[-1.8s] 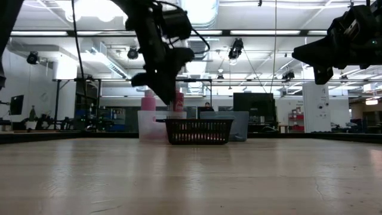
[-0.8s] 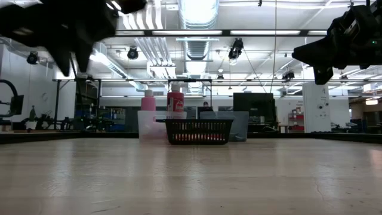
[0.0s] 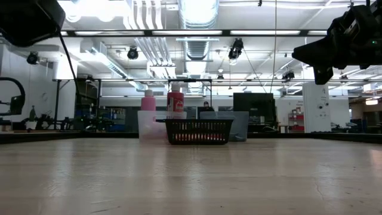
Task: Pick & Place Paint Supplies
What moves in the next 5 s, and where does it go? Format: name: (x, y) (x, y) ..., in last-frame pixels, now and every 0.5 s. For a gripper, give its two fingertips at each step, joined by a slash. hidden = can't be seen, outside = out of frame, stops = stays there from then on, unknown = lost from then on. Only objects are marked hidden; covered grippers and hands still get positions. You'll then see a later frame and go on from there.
green-handled scissors: hidden hidden hidden hidden hidden (3, 154) (15, 127) (36, 97) (102, 88) (158, 74) (182, 81)
robot's left gripper: outside outside outside outside outside outside outside (38, 70)/(38, 70) (106, 70)/(106, 70) (154, 62)/(154, 62) (178, 70)/(178, 70)

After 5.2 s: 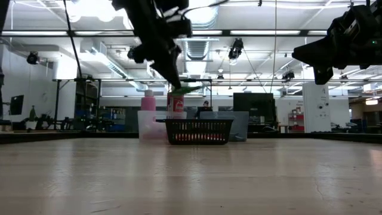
green-handled scissors: (185, 91) (188, 105) (191, 119) (194, 131) (194, 133) (195, 135) stops
robot's left gripper: (178, 85)/(178, 85) (176, 117)/(176, 117) (181, 121)/(181, 121) (184, 119)/(182, 121) (183, 118)/(182, 120) (191, 75)/(192, 76) (181, 25)/(183, 22) (144, 8)/(145, 6) (109, 6)/(108, 5) (100, 30)/(99, 29) (102, 53)/(102, 52)

